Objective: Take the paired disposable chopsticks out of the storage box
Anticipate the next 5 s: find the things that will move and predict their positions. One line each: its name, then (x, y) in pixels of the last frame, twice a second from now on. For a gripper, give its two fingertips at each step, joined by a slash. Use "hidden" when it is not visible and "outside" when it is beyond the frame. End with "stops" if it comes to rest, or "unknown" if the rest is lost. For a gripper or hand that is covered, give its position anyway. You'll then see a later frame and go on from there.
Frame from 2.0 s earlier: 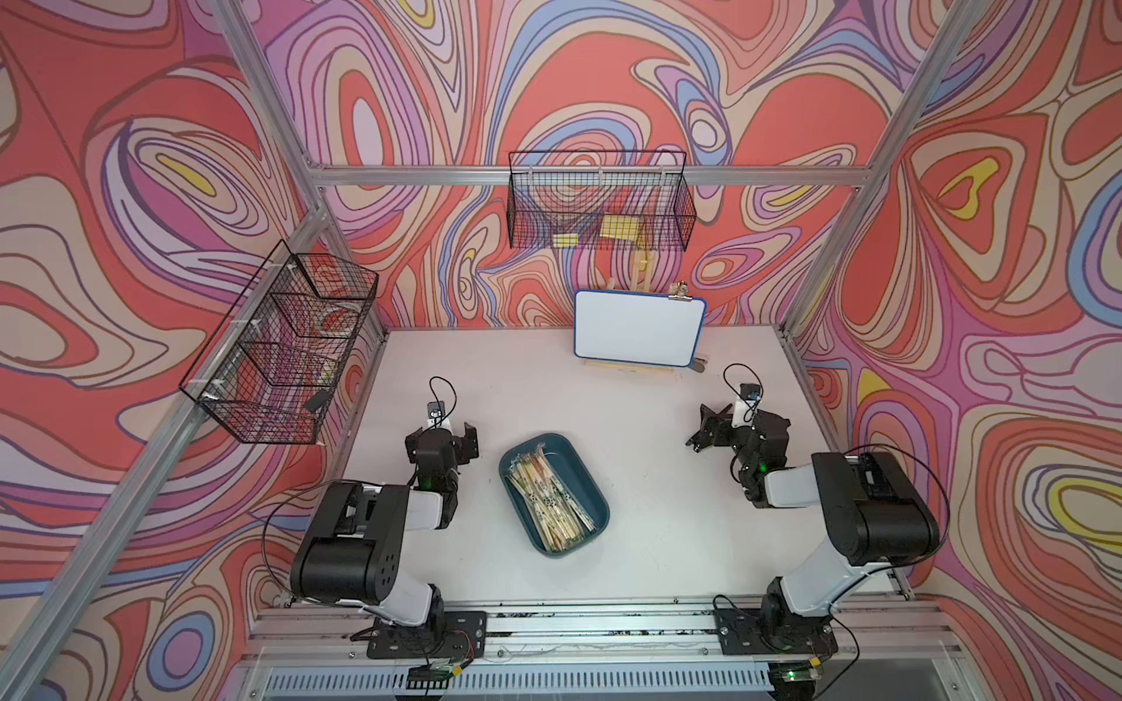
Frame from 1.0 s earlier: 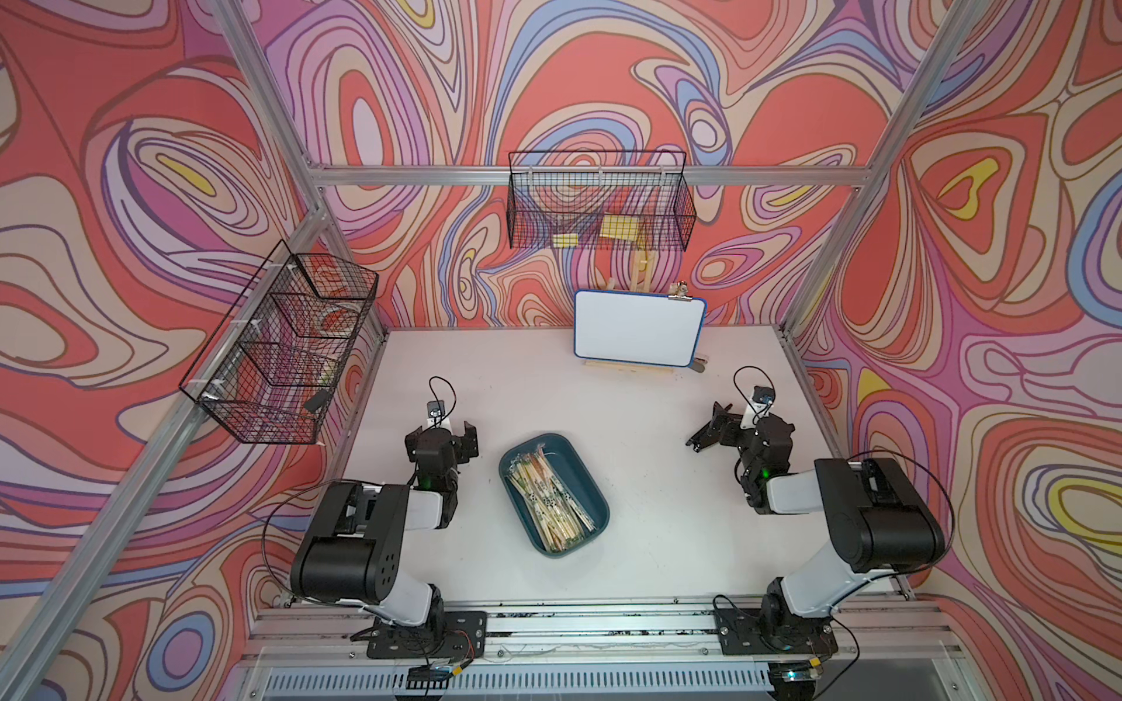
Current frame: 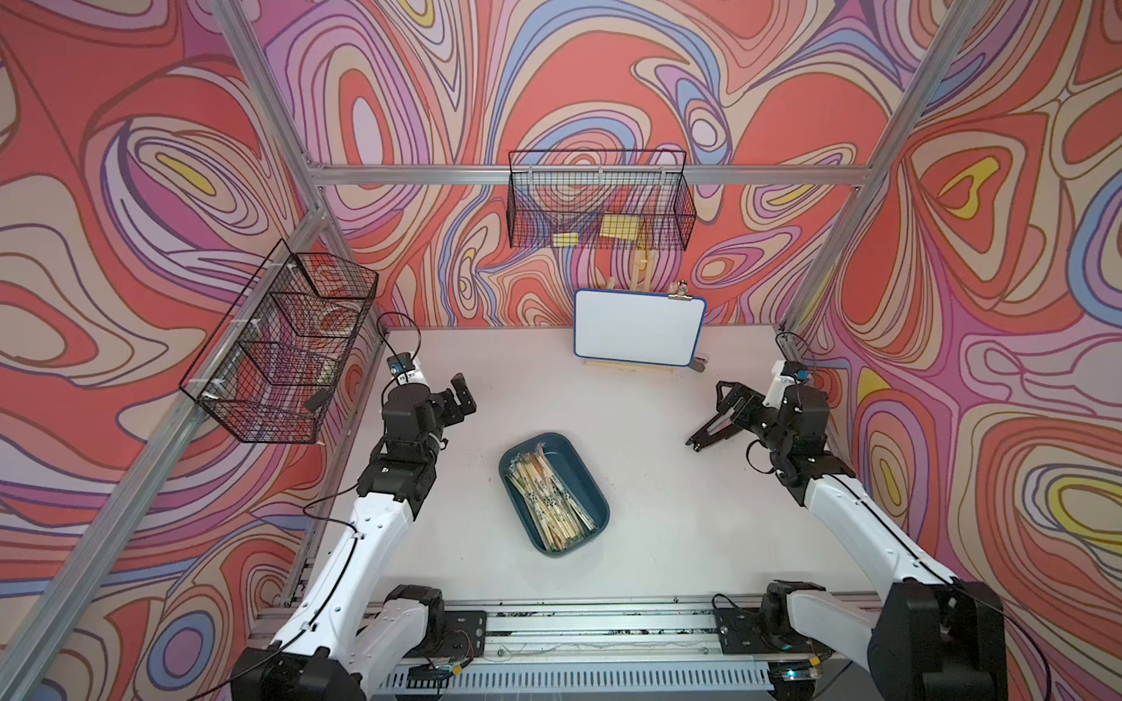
teal storage box: (554, 494) (554, 494) (554, 494) (555, 494) (563, 491) stops
wrapped disposable chopstick pair: (563, 491) (563, 491) (563, 491) (564, 490) (572, 489) (587, 488) stops
wrapped disposable chopstick pair: (550, 496) (550, 496) (550, 496) (552, 496) (560, 493) stops
wrapped disposable chopstick pair: (558, 494) (558, 494) (558, 494) (559, 494) (567, 492) stops
robot's left gripper: (418, 392)/(463, 378) (432, 445)/(476, 427) (442, 496)/(485, 475) (441, 523)/(483, 499) (473, 495)/(513, 475) (493, 452)/(532, 438) (465, 453)/(509, 439) (462, 460)/(506, 445) stops
robot's right gripper: (718, 385)/(751, 402) (693, 409)/(726, 421) (641, 454)/(675, 459) (637, 480)/(672, 482) (631, 495)/(667, 495) (617, 504)/(654, 502) (618, 484)/(653, 482) (585, 468)/(599, 467) (576, 478)/(586, 477) stops

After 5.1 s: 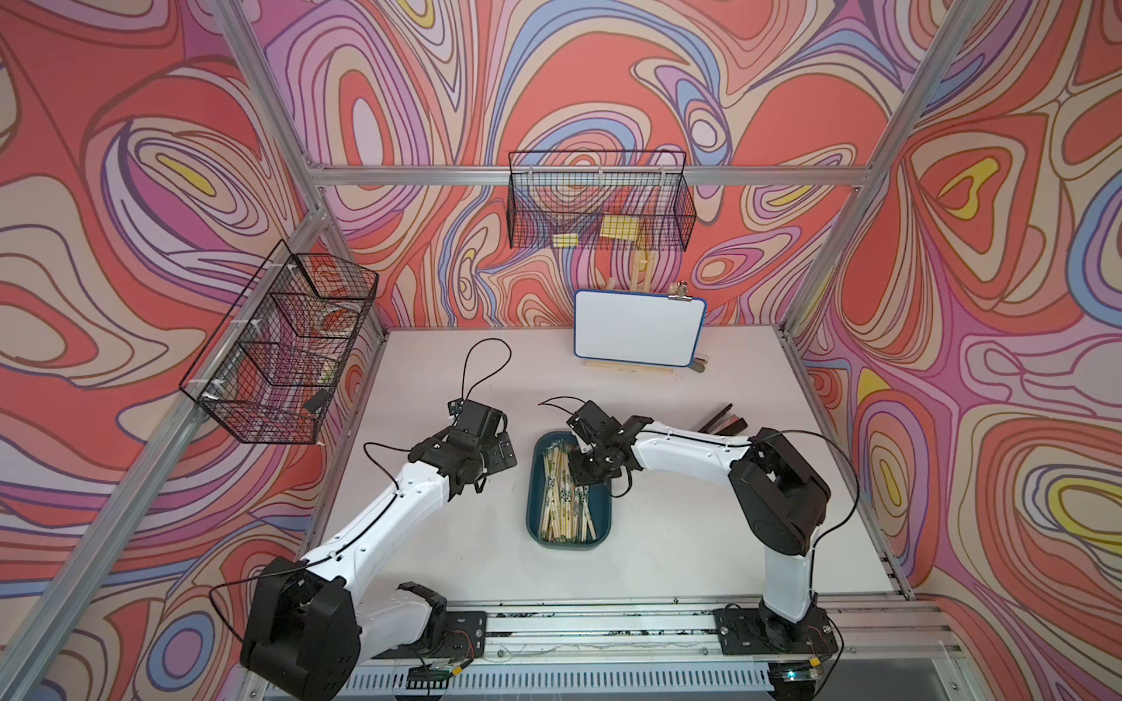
wrapped disposable chopstick pair: (582, 489) (585, 484) (601, 462) (634, 461) (665, 479) stops
robot's right gripper: (575, 478)/(578, 478) (576, 473)/(578, 473) (583, 439)/(586, 439) (649, 444)/(652, 444) (660, 460)/(663, 459) (653, 464)/(673, 463) (624, 493)/(644, 491) (595, 489)/(621, 487) (590, 454)/(633, 448) (545, 470)/(562, 468) (529, 491)/(539, 490)

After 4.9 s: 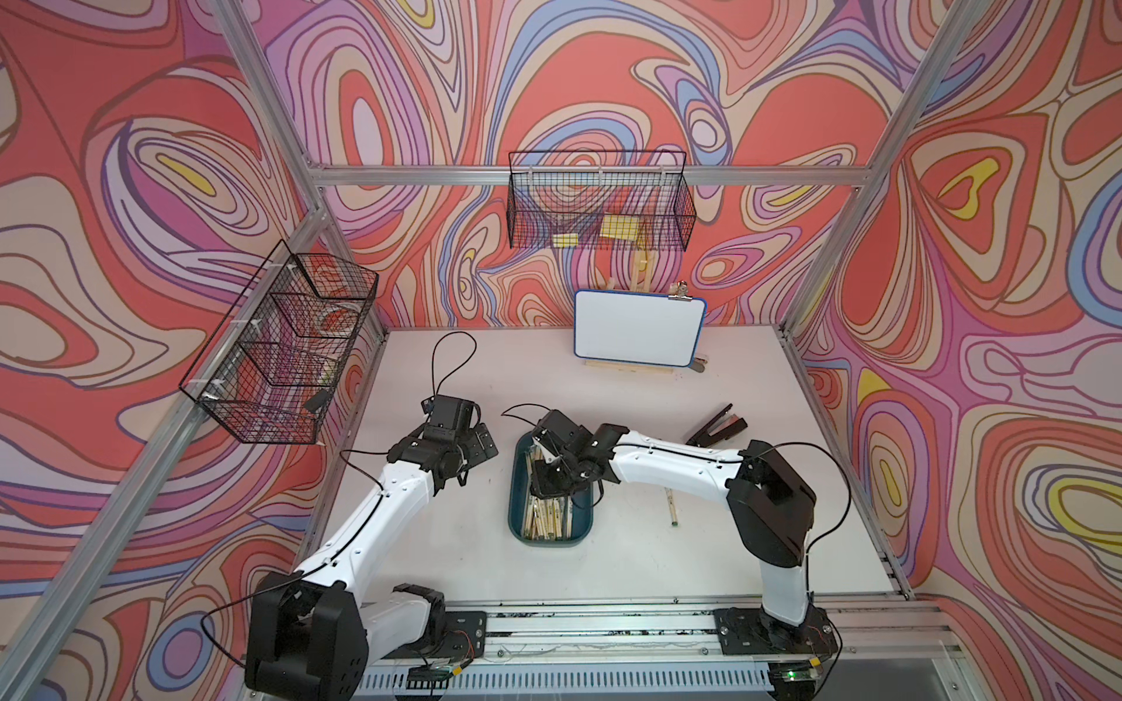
wrapped disposable chopstick pair: (550, 489) (550, 489) (550, 489) (551, 489) (552, 489) (553, 489) (554, 489) (555, 489) (558, 482) (577, 469) (618, 468)
robot's right gripper: (530, 492)/(541, 491) (525, 491)/(535, 490) (525, 491)/(536, 490) (521, 489)/(531, 488) (531, 482)/(542, 481) (542, 486)/(553, 485) (544, 491)/(555, 490) (548, 492)/(552, 491) (550, 484)/(553, 483) (575, 447)/(578, 446) (634, 459)/(637, 459)

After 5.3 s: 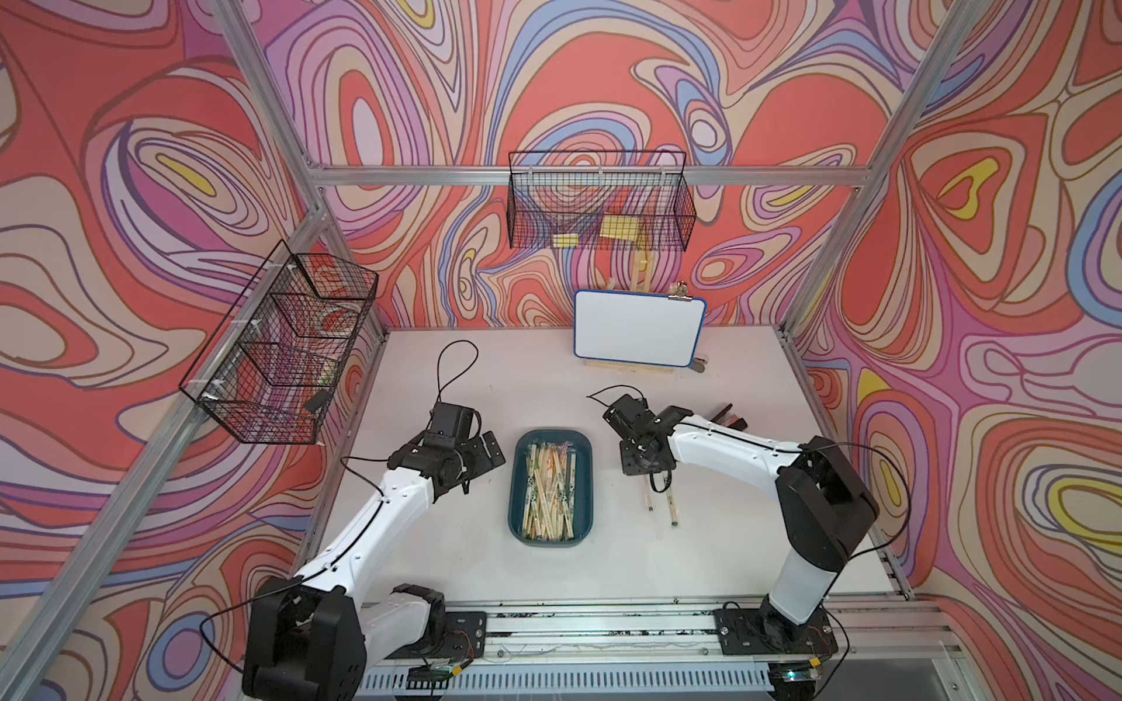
wrapped disposable chopstick pair: (561, 491) (561, 491) (561, 491) (561, 491) (561, 491) (561, 491) (563, 491) (566, 489) (566, 477) (584, 442) (620, 463)
robot's right gripper: (642, 463)/(645, 463) (652, 468)/(655, 468) (652, 472)/(663, 471) (619, 449)/(634, 450) (560, 476)/(571, 475) (558, 484)/(568, 483) (557, 489)/(567, 488) (560, 490)/(565, 489) (558, 474)/(563, 473) (578, 435)/(584, 434) (621, 456)/(626, 456)

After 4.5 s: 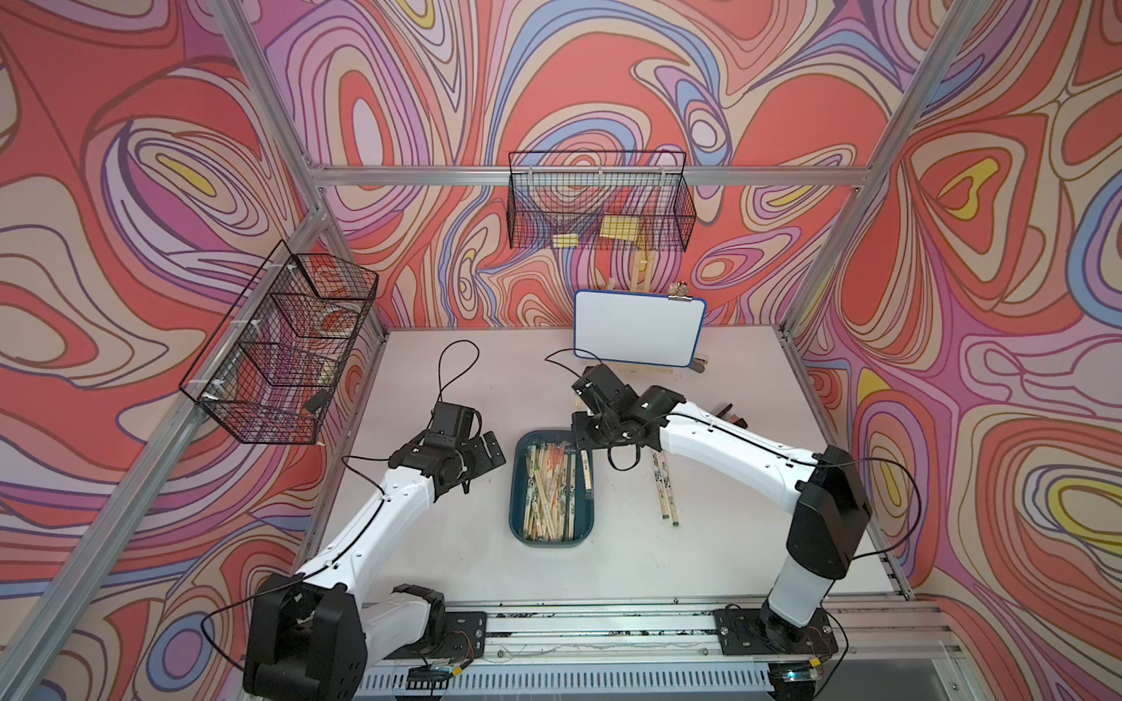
wrapped disposable chopstick pair: (584, 442) (620, 463) (641, 472) stops
robot's right gripper: (578, 435)/(584, 434) (621, 457)/(626, 456) (638, 467)/(643, 467) (641, 468)/(650, 467) (641, 468)/(652, 467) (595, 446)/(606, 446) (557, 472)/(568, 472) (553, 480)/(564, 480) (550, 480)/(560, 481) (550, 480)/(554, 480) (550, 474)/(554, 474)

